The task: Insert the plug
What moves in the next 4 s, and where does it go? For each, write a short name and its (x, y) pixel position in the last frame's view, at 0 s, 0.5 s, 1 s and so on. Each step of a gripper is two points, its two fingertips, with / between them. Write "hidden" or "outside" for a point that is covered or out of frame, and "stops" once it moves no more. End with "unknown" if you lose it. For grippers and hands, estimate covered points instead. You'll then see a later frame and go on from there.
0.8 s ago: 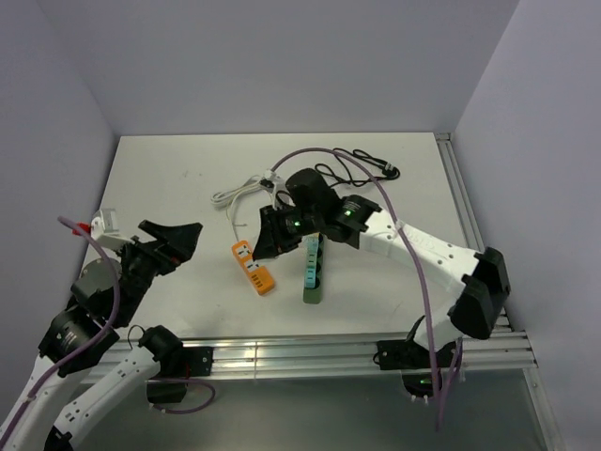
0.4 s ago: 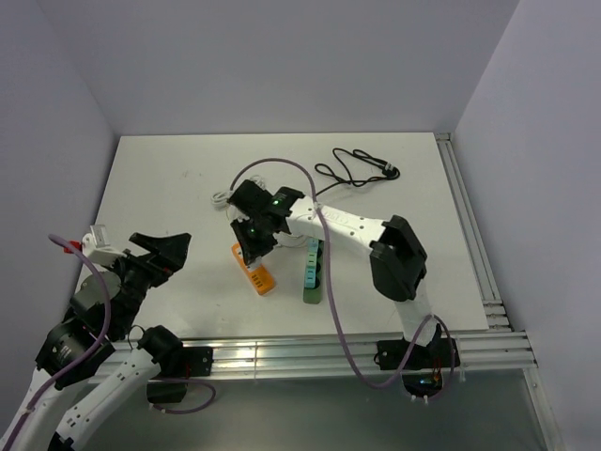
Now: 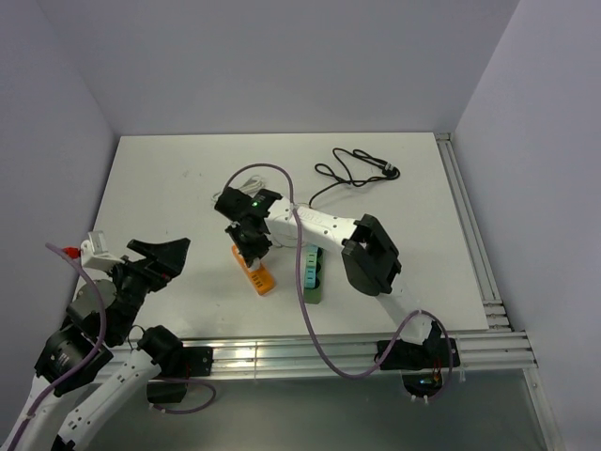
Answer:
robot's left gripper: (165, 252)/(186, 238) (169, 253)/(190, 240) (171, 254)/(192, 240) (172, 253)/(193, 240) (173, 253)/(194, 240) (175, 254)/(196, 241) (177, 254)/(197, 242) (179, 255)/(199, 243) (213, 260)/(233, 248)
robot's right gripper: (249, 265)/(254, 263) (255, 266)/(260, 263) (256, 263)/(260, 261) (255, 265)/(259, 263) (255, 266)/(259, 263) (250, 266)/(259, 261) (246, 267)/(264, 257) (245, 255)/(274, 241) (283, 251)/(314, 240)

